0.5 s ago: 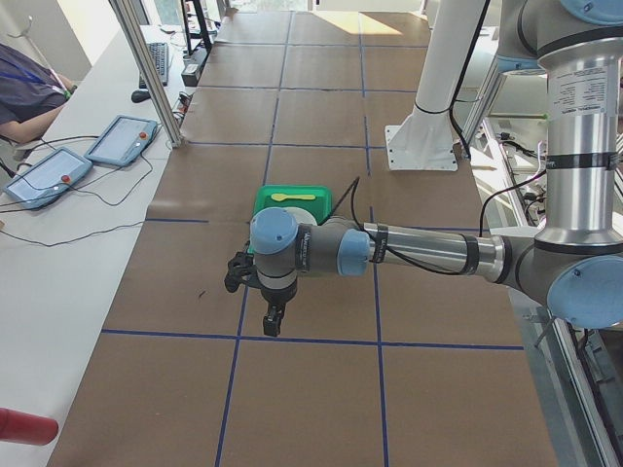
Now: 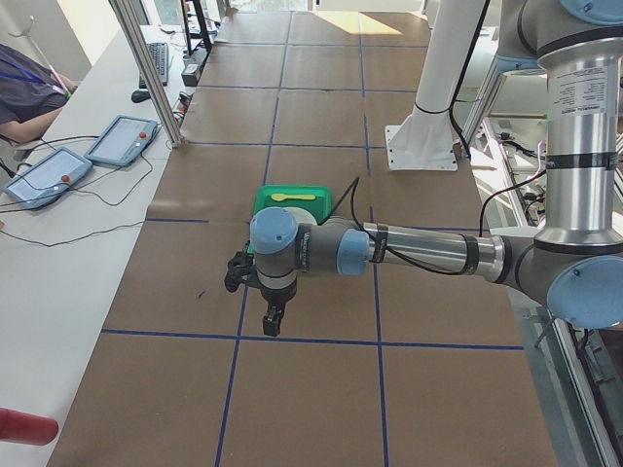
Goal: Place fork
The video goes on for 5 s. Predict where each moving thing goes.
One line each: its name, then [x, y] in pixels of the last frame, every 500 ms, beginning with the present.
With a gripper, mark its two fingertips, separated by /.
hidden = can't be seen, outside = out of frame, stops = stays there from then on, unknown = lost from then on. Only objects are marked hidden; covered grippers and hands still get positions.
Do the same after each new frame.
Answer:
robot gripper: [271, 336]/[274, 330] [274, 305]/[276, 299] [276, 273]/[278, 268] [279, 242]/[280, 237] [284, 243]/[285, 238] [289, 244]/[290, 239] [293, 245]/[294, 239] [293, 246]/[294, 239] [293, 245]/[294, 238] [294, 240]/[295, 235] [296, 235]/[297, 232]

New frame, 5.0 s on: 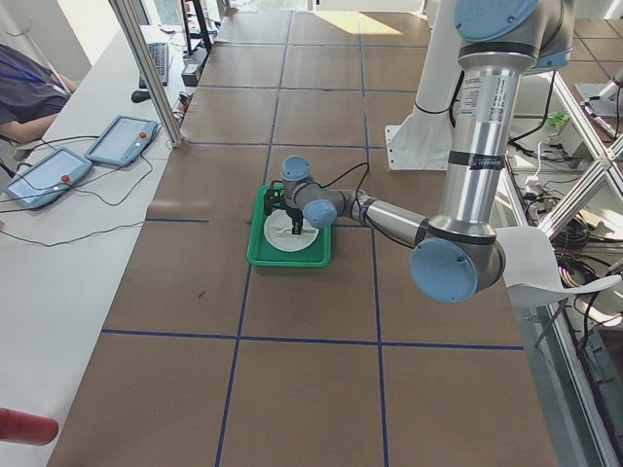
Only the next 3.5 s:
pale green plastic fork: [293, 231] [290, 241] [287, 251] [286, 257] [286, 258] hidden hidden hidden
robot gripper: [296, 234]/[297, 232] [294, 245]/[295, 241] [293, 255]/[294, 251] [293, 263]/[294, 256] [294, 273]/[295, 263] [286, 307]/[287, 298] [278, 341]/[280, 333] [274, 360]/[275, 352]

